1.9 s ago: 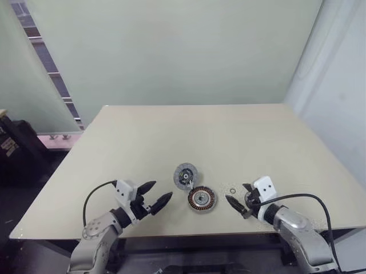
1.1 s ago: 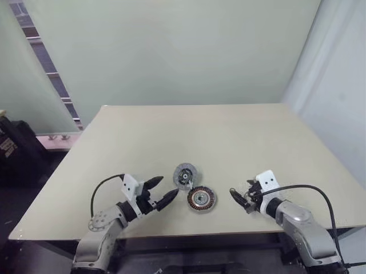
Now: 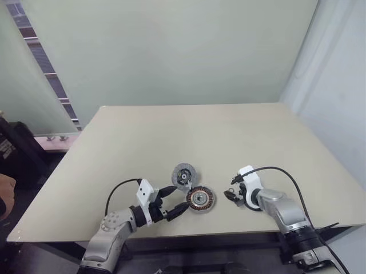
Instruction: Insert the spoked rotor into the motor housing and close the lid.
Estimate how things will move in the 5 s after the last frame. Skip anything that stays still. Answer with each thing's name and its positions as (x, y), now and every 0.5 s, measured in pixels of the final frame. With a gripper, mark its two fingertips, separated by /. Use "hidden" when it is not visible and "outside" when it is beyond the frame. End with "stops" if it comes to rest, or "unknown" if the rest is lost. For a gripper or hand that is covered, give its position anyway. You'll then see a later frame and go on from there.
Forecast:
left gripper: (177, 187)/(190, 204) (177, 187)/(190, 204) (174, 185)/(188, 200) (170, 184)/(183, 199) (170, 186)/(183, 201) (170, 187)/(182, 203) (171, 189)/(184, 205) stops
right gripper: (224, 192)/(238, 182) (228, 191)/(235, 187) (224, 184)/(229, 181) (215, 180)/(218, 178) (206, 189)/(209, 186) (197, 198)/(200, 195) (196, 199)/(199, 195) (197, 199)/(200, 196) (193, 201)/(198, 197) (194, 198)/(198, 195) (199, 202)/(202, 195)

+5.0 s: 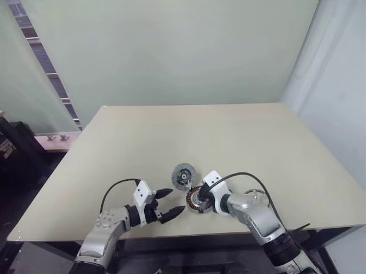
right gripper: (199, 202)/(202, 195) (197, 203)/(201, 194) (200, 200)/(204, 190) (197, 204)/(201, 194) (201, 203)/(205, 192) (196, 200)/(200, 192) (196, 200)/(199, 194) (195, 200)/(199, 195) (192, 201)/(196, 197) (191, 203)/(195, 199) (196, 203)/(200, 195)

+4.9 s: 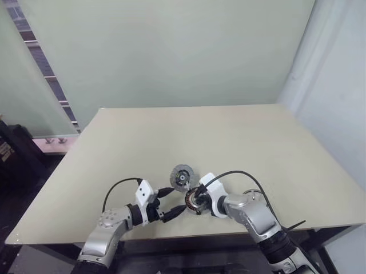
right gripper: (196, 204)/(200, 196) (197, 201)/(201, 194) (200, 199)/(203, 192) (201, 202)/(204, 193) (199, 204)/(202, 194) (197, 203)/(201, 194) (196, 202)/(200, 193) (200, 199)/(204, 191) (202, 203)/(206, 192) (210, 197)/(213, 184) (244, 189)/(254, 187)

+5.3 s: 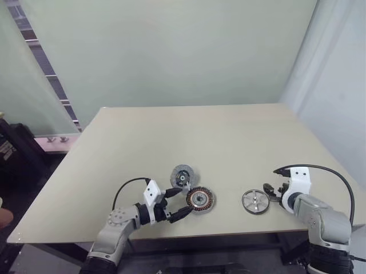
silver spoked rotor: (256, 201) (254, 200) (245, 193) (218, 188) (195, 196) (195, 198) (197, 198) (194, 204) (193, 204) (193, 203) (194, 198)
left gripper: (182, 190)/(194, 207) (183, 189)/(195, 207) (182, 189)/(194, 206) (177, 189)/(189, 206) (172, 189)/(184, 205) (172, 190)/(184, 205) (173, 190)/(185, 205) stops
right gripper: (264, 185)/(279, 189) (257, 194)/(264, 198) (245, 191)/(248, 194) (218, 186)/(220, 190) (195, 194)/(197, 198) (194, 196)/(197, 200) (196, 196)/(198, 200) (191, 195)/(201, 205) (193, 198)/(199, 205) (192, 197)/(195, 202) (194, 191)/(196, 195)

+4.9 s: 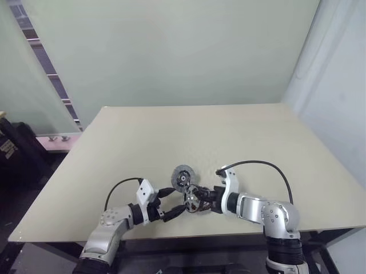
silver spoked rotor: (193, 199) (195, 196) (196, 195) (199, 194) (199, 195) (201, 195) (203, 196) (203, 196) (203, 199) stops
right gripper: (193, 192)/(196, 196) (195, 190)/(198, 194) (196, 189)/(199, 193) (198, 188)/(201, 192) (199, 189)/(202, 192) (203, 187)/(206, 191) (210, 185)/(212, 188) (218, 186)/(221, 189) (214, 192)/(217, 198) (214, 184)/(217, 194) (205, 192)/(207, 201)

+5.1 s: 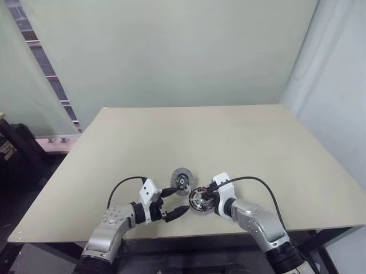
round grey lid: (182, 182) (182, 182) (182, 182) (182, 182) (182, 182) (195, 175) (207, 170) stops
left gripper: (178, 189)/(190, 206) (176, 195)/(186, 213) (176, 196)/(187, 214) (177, 197)/(188, 214) (178, 197)/(190, 215) (179, 197)/(190, 215) (178, 197)/(190, 214) (174, 197)/(186, 213) (173, 197)/(186, 214) (176, 197)/(188, 215) (177, 198)/(189, 216)
right gripper: (202, 195)/(204, 203) (215, 200)/(221, 188) (220, 215)/(223, 197) (216, 216)/(219, 194) (210, 216)/(213, 193) (209, 212)/(211, 190) (206, 210)/(212, 187) (203, 210)/(213, 187) (209, 213)/(214, 188) (218, 216)/(216, 188) (221, 216)/(217, 190)

